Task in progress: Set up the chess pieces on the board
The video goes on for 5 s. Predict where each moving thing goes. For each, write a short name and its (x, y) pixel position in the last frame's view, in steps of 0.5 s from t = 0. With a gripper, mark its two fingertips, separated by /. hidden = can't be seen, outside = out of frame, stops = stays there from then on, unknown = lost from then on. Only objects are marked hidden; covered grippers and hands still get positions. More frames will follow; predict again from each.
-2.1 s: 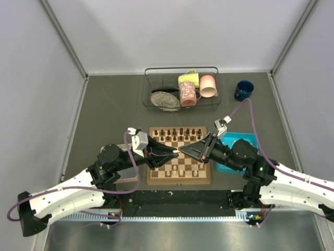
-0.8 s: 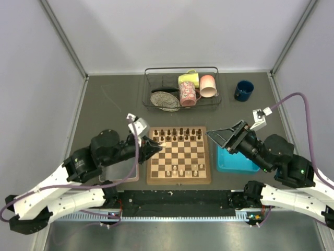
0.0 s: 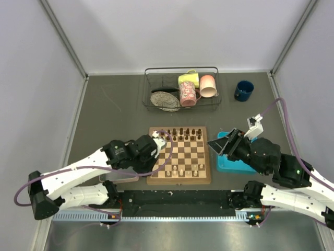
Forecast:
robot's left gripper: (148, 173)/(150, 174) (152, 175)/(154, 176) (153, 174)/(155, 175) (153, 173)/(155, 174) (153, 173)/(155, 174) (152, 172)/(154, 174) (152, 172)/(155, 174) (151, 171)/(157, 175) (153, 145)/(165, 156) (137, 132)/(151, 139) (127, 132)/(141, 136)
robot's right gripper: (208, 142)/(216, 144) (211, 144)/(218, 147) (212, 145)/(219, 148) (212, 145)/(219, 148) (213, 145)/(220, 148) (213, 145)/(221, 148) (214, 145)/(222, 149) (214, 146)/(222, 149) (211, 144)/(220, 147) (234, 141)/(243, 147) (241, 144)/(247, 149)

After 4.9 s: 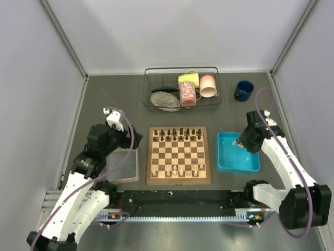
white chess pawn: (238, 144) (238, 144) (238, 144) (238, 144) (238, 144) (236, 144) (235, 144) (234, 145) (233, 145) (228, 129) (231, 119)
white chess piece: (242, 146) (242, 146) (242, 146) (242, 146) (241, 146) (239, 146) (238, 147) (238, 147) (238, 147) (233, 133) (234, 124)
robot's left gripper: (128, 131)/(142, 135) (126, 132)/(140, 136) (126, 132)/(140, 135) (126, 132)/(140, 135) (126, 132)/(140, 136) (126, 132)/(140, 136) (126, 132)/(141, 136) (127, 132)/(142, 136) (132, 132)/(145, 137) (156, 129)/(166, 141) (193, 132)/(202, 149)
robot's right gripper: (240, 144)/(247, 149) (242, 145)/(245, 147) (243, 144)/(246, 146) (244, 144)/(244, 145) (243, 144)/(244, 145) (241, 145)/(241, 145) (235, 145)/(235, 145) (236, 146)/(236, 146) (236, 144)/(237, 144) (231, 127)/(231, 128) (235, 120)/(235, 120)

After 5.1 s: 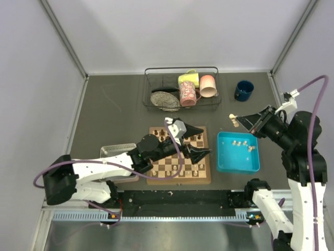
white chess pawn: (232, 117) (234, 117) (234, 119) (234, 120) (234, 120) (232, 117) (225, 122) (189, 139) (169, 151) (161, 160) (161, 164)
white chess piece: (235, 122) (236, 124) (236, 124) (235, 124) (232, 128) (199, 124) (144, 114) (126, 120) (123, 124) (121, 124) (120, 124)
robot's left gripper: (203, 130)/(213, 148) (224, 118)/(235, 137) (230, 116)/(239, 129) (235, 121)/(240, 129) (238, 127)/(238, 127) (212, 137)/(212, 137) (143, 116)/(143, 116) (127, 124)/(127, 124) (124, 128)/(124, 128) stops
robot's right gripper: (238, 117)/(238, 117) (239, 117)/(240, 117) (240, 120)/(240, 120) (240, 120)/(240, 121) (239, 120)/(240, 121) (239, 118)/(239, 119) (230, 121)/(230, 121) (193, 138)/(193, 138) (170, 150)/(171, 150) (162, 159)/(162, 159) (162, 162)/(163, 162)

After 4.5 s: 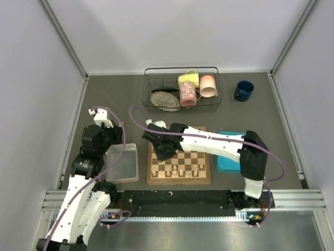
white chess pawn: (160, 161) (161, 165) (162, 167) (161, 167) (161, 167) (161, 167) (160, 161) (162, 151) hidden hidden hidden
robot's right gripper: (162, 160)/(162, 160) (162, 162)/(163, 162) (162, 165)/(163, 165) (162, 166)/(163, 166) (163, 165)/(163, 165) (162, 165)/(163, 165) (160, 164)/(165, 163) (163, 149)/(170, 148) (165, 156)/(171, 155) (164, 162)/(169, 161) (164, 163)/(170, 161)

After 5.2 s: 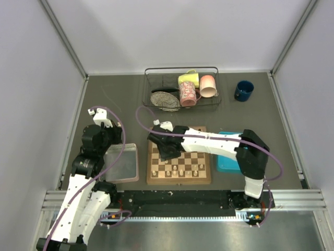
robot's right gripper: (165, 159)/(171, 157) (165, 146)/(172, 144) (163, 155)/(169, 154) (163, 157)/(168, 156) (164, 158)/(168, 158) (166, 160)/(169, 159) (169, 155)/(170, 155) (210, 158)/(211, 158) (213, 171)/(214, 171) (206, 172)/(207, 172) (204, 172)/(205, 172)

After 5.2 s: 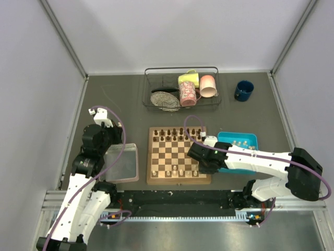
white chess piece: (120, 124) (120, 124) (120, 124) (120, 124) (120, 124) (136, 127) (162, 144) (177, 157) (179, 159) stops
robot's left gripper: (121, 128)/(121, 128) (121, 128)/(121, 128) (121, 128)/(121, 128) (121, 128)/(121, 128) (121, 128)/(121, 128) (137, 128)/(137, 128) (166, 152)/(166, 152) (176, 161)/(176, 161) stops
robot's right gripper: (203, 171)/(204, 171) (202, 171)/(203, 171) (202, 172)/(203, 172) (200, 172)/(205, 172) (201, 170)/(207, 170) (198, 150)/(207, 150) (186, 148)/(194, 146) (183, 152)/(190, 148) (179, 154)/(186, 152) (179, 155)/(185, 152) (180, 155)/(183, 154)

